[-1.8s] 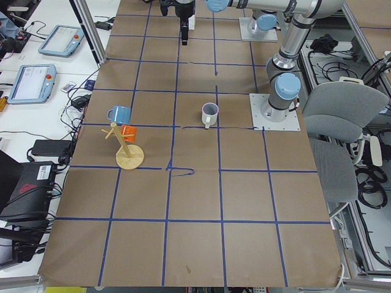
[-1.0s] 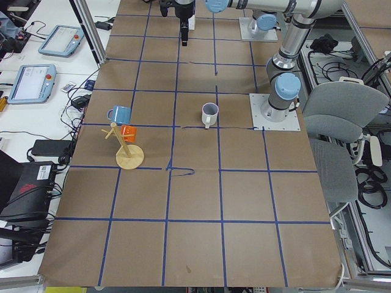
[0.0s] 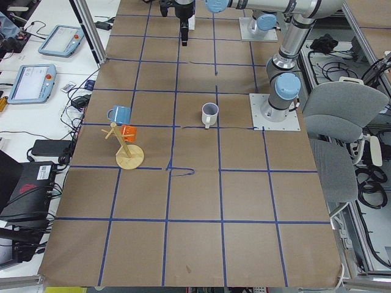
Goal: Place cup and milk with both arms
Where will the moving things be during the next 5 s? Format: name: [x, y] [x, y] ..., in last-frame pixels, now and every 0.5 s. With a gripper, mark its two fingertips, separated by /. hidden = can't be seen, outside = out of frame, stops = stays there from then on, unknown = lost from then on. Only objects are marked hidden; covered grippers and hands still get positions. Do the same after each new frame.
white mug: [210, 114] [210, 114] [210, 114] [210, 114] [210, 114] [210, 114] [210, 114] [210, 114] [210, 114] [208, 115] [203, 105]
black gripper: [185, 46]/[185, 44] [185, 46]/[185, 44] [186, 46]/[186, 45] [192, 53]/[192, 51] [201, 62]/[200, 59] [208, 74]/[207, 72] [209, 98]/[209, 95] [210, 109]/[209, 105] [209, 109]/[208, 106] [208, 109]/[208, 106] [203, 98]/[202, 96]

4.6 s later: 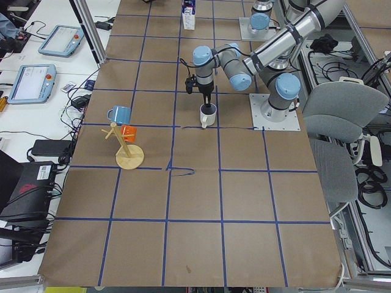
white mug: [208, 115] [201, 101] [194, 88] [187, 75] [186, 65] [185, 57] [187, 56] stops
blue and white milk carton: [189, 15] [189, 15] [189, 15] [189, 15] hidden hidden [187, 18] [186, 20] [185, 23] [184, 27] [182, 35]
black gripper: [208, 109]/[208, 106] [201, 95]/[201, 92] [194, 81]/[194, 78] [187, 67]/[187, 65] [185, 58]/[185, 55] [184, 51]/[185, 48] [184, 50]/[186, 48] [182, 47]/[184, 45] [179, 43]/[181, 41] [175, 40]/[176, 37] [176, 39]/[177, 36]

